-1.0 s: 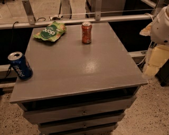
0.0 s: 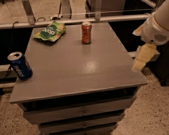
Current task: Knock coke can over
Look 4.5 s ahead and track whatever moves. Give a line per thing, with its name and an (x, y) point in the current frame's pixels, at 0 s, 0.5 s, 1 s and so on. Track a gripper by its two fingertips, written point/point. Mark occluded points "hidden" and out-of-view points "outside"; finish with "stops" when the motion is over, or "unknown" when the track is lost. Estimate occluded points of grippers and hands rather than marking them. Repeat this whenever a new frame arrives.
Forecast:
red coke can: (87, 33) (87, 33) (87, 33) (87, 33) (87, 33) (85, 33) (80, 35) (71, 40) (61, 45) (63, 46)
robot gripper: (135, 70)/(133, 33) (120, 61)/(122, 30) (105, 52)/(111, 26) (93, 48)/(101, 26) (85, 46)/(93, 26) (81, 45)/(89, 26) (79, 45)/(86, 26) (78, 45)/(85, 26) (76, 45)/(83, 26) (82, 45)/(88, 24)

